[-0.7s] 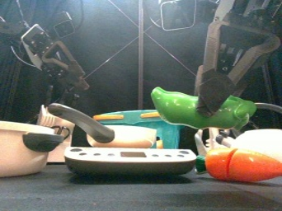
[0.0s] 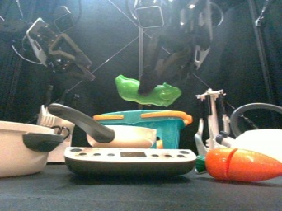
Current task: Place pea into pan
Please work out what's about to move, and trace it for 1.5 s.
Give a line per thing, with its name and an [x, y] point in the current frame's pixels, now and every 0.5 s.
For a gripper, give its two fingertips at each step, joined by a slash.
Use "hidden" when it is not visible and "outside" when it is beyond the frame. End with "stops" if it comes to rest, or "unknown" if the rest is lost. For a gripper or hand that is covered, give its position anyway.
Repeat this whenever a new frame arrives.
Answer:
green toy pea pod: [148, 93] [138, 109] [133, 117] [130, 118]
right gripper: [142, 94]/[145, 92] [134, 113]/[137, 110] [128, 121]/[133, 117] [124, 119]/[133, 114]

